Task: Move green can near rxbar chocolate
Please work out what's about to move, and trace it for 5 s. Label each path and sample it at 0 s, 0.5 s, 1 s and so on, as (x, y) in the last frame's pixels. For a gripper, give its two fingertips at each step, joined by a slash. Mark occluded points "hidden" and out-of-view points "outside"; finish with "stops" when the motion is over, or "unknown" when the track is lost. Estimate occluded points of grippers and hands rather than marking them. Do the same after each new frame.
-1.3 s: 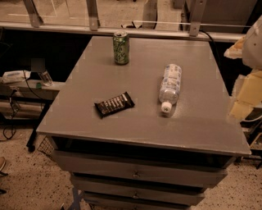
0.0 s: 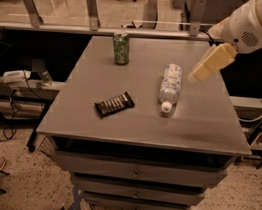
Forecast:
green soda can: (121, 48) (121, 48) (121, 48) (121, 48) (121, 48) (121, 48) (121, 48) (121, 48) (121, 48) (122, 46) (125, 43)
robot gripper with yellow fingers: (191, 80)/(206, 34) (182, 70)/(201, 25) (166, 57)/(187, 18) (145, 47)/(167, 16) (131, 45)/(151, 18) (120, 46)/(137, 23) (114, 47)/(129, 25) (112, 48)/(124, 27) (114, 45)/(118, 34) (115, 43)/(118, 33) (117, 42)/(120, 31)

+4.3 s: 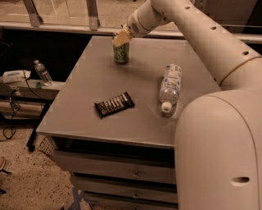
green soda can: (121, 47) (124, 44) (124, 49) (123, 57) (120, 63) (117, 67) (113, 72) (111, 76) stops
robot gripper with yellow fingers: (114, 44)/(117, 34) (116, 42)/(120, 32) (116, 47)/(120, 36) (115, 55)/(118, 43) (112, 62)/(116, 50) (109, 67)/(113, 54) (106, 71)/(110, 59) (103, 76)/(107, 63) (102, 78)/(106, 65) (102, 78)/(106, 65) (103, 83)/(116, 59)

